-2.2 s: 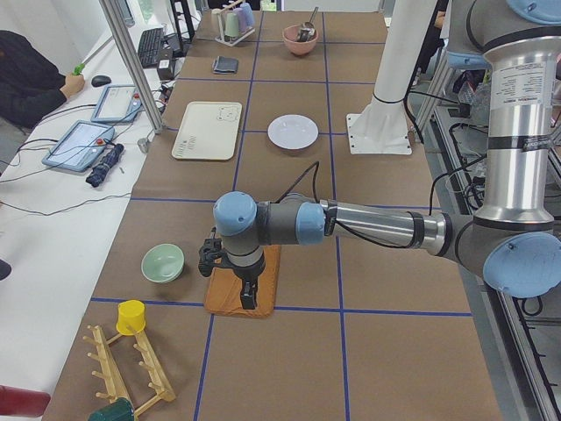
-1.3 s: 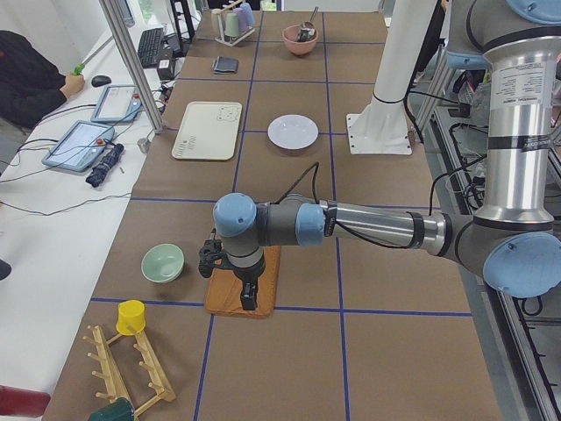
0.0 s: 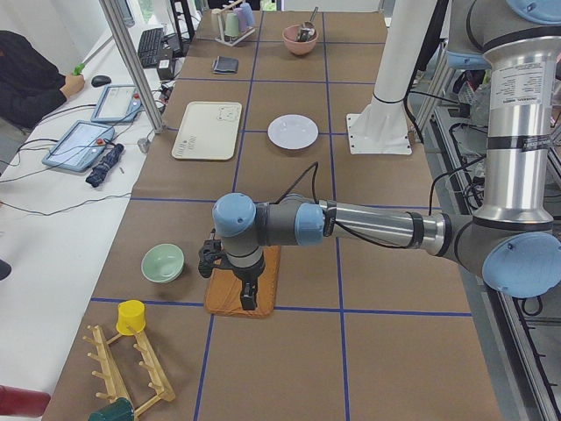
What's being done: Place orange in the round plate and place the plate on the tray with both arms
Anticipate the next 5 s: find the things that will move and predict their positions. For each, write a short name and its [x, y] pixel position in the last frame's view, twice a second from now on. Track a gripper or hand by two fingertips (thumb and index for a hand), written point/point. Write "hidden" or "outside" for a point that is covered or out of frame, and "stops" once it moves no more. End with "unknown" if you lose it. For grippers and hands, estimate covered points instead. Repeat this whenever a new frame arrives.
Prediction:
human hand on the left: [77, 75]/[82, 75] [77, 75]/[82, 75] [77, 75]/[82, 75] [76, 74]/[82, 75] [75, 72]/[81, 74] [74, 70]/[80, 73] [73, 69]/[78, 72] [72, 67]/[77, 71] [66, 64]/[72, 67] [55, 58]/[65, 61] [43, 53]/[57, 55]
robot's left gripper: [253, 305]/[257, 274] [253, 305]/[257, 274] [252, 304]/[256, 273] [246, 299]/[252, 268] [240, 291]/[248, 261] [238, 263]/[242, 236] [237, 247]/[240, 223] [236, 249]/[241, 227] [237, 255]/[241, 234] [238, 259]/[242, 237] [238, 262]/[243, 240]

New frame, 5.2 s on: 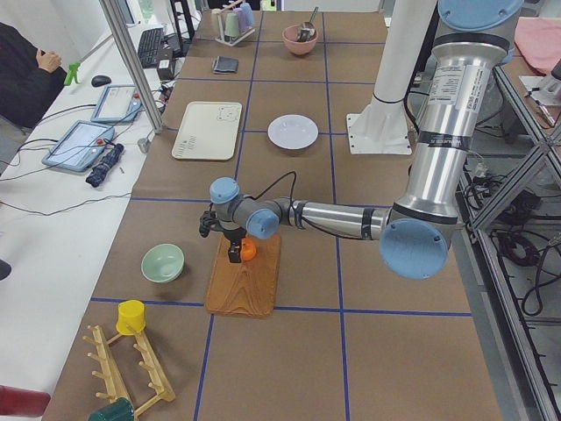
orange: [246, 250] [246, 250] [246, 250] [245, 236] [243, 208] [240, 179] [257, 141] [272, 116] [282, 122] [292, 128] [292, 132]
human hand on the left: [39, 51]/[54, 53] [20, 45]/[28, 50] [43, 76]/[49, 82] [58, 95]/[63, 100] [57, 95]/[63, 100] [57, 95]/[62, 100] [57, 95]/[62, 100] [57, 92]/[63, 97] [58, 84]/[66, 89] [59, 75]/[69, 81] [64, 73]/[73, 76]
robot's left gripper: [238, 262]/[243, 240] [240, 262]/[244, 240] [243, 261]/[248, 240] [249, 256]/[252, 238] [247, 232]/[250, 215] [241, 177]/[242, 163] [260, 135]/[259, 121] [281, 124]/[281, 112] [293, 131]/[293, 120] [295, 135]/[294, 124] [291, 143]/[290, 132]

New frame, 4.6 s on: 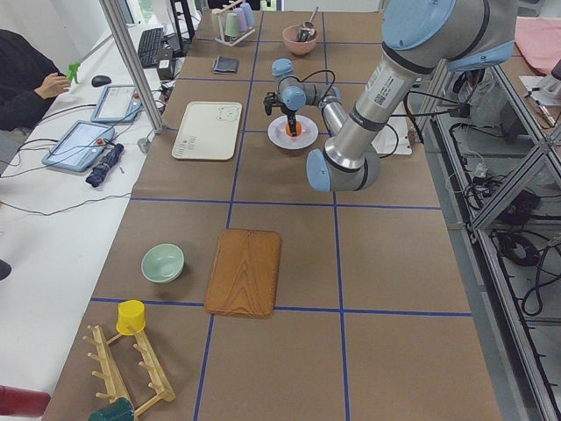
human hand on the left: [60, 74]/[69, 80] [65, 73]/[74, 76] [68, 72]/[78, 73] stops
robot's left gripper: [295, 136]/[294, 125] [291, 143]/[290, 130] [289, 136]/[288, 120] [270, 144]/[269, 127] [253, 157]/[253, 141] [246, 164]/[246, 148] [241, 168]/[242, 152] [239, 169]/[240, 153] stops
robot's right gripper: [268, 7]/[267, 2] [268, 8]/[267, 3] [269, 12]/[268, 9] [269, 37]/[269, 34] [266, 61]/[267, 59] [273, 87]/[275, 85] [280, 100]/[282, 100] [282, 106]/[283, 108] [286, 112]/[287, 114] [286, 113]/[288, 115] [288, 118]/[290, 119]

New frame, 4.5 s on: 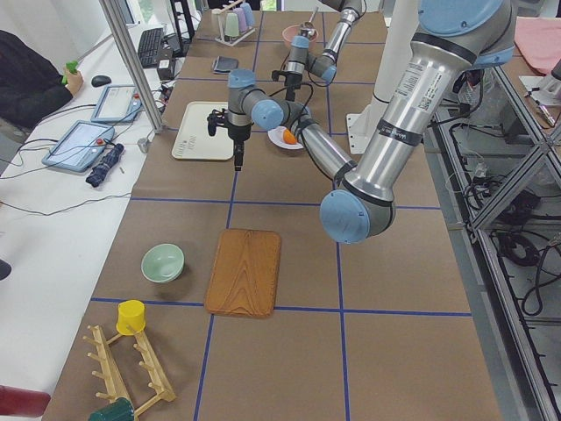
white round plate: [293, 132] [293, 132] [293, 132] [293, 132] [293, 133] [293, 135] [292, 137] [290, 140] [275, 135] [256, 126] [237, 118]
robot's left gripper: [237, 171]/[238, 155] [237, 171]/[238, 155] [237, 173]/[237, 157] [237, 173]/[237, 157] [237, 174]/[237, 158] [237, 174]/[237, 158] [237, 174]/[237, 158] [236, 174]/[237, 158] [234, 174]/[235, 158] [228, 176]/[229, 160] [223, 181]/[225, 165]
robot's right gripper: [286, 113]/[288, 115] [287, 117]/[289, 118] [289, 120]/[291, 121] [291, 121]/[293, 123] [293, 123]/[295, 125] [293, 124]/[295, 125] [292, 125]/[294, 126] [291, 126]/[292, 126] [287, 122]/[288, 123] [270, 110]/[270, 111] [240, 99]/[241, 100]

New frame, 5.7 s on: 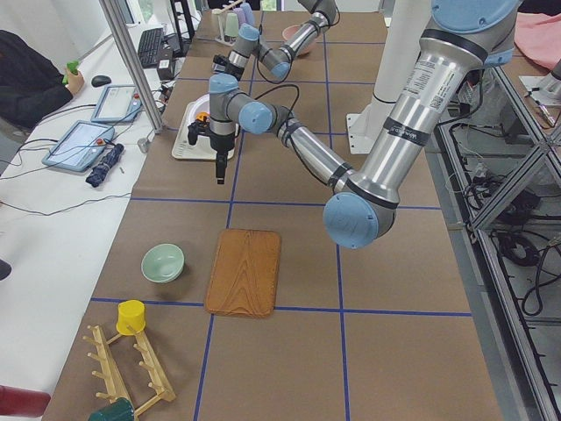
white round plate: [213, 113] [211, 116] [208, 119] [206, 123] stops
human hand on the left: [68, 71]/[79, 73] [48, 59]/[54, 58] [27, 46]/[29, 43] [6, 34]/[3, 28] [5, 32]/[1, 28] [6, 31]/[0, 30] [7, 31]/[0, 31] [6, 32]/[0, 31] [11, 43]/[5, 44] [18, 55]/[10, 60] outside
robot's left gripper: [221, 184]/[223, 168] [220, 186]/[223, 171] [220, 188]/[222, 172] [220, 188]/[222, 172] [220, 188]/[222, 172] [220, 187]/[222, 172] [219, 187]/[222, 171] [219, 188]/[222, 172] [221, 202]/[227, 184] [220, 242]/[229, 218] [236, 290]/[245, 261]
robot's right gripper: [219, 106]/[221, 106] [214, 111]/[216, 111] [215, 113]/[217, 114] [214, 114]/[216, 114] [214, 114]/[215, 114] [212, 114]/[216, 114] [217, 107]/[227, 105] [227, 83]/[235, 77] [239, 40]/[242, 32] [256, 15]/[254, 7] [271, 9]/[269, 3]

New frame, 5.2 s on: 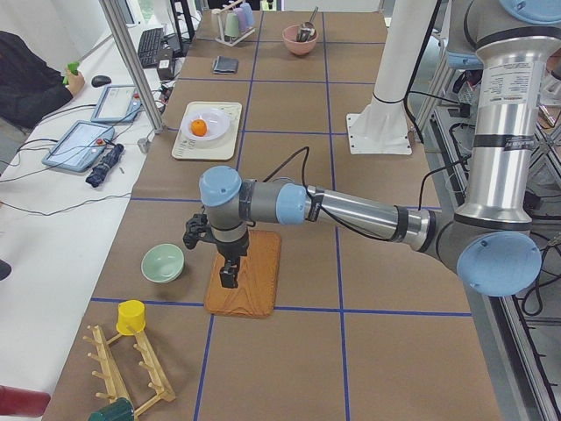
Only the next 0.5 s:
robot's left gripper: [242, 298]/[251, 268] [253, 311]/[260, 280]

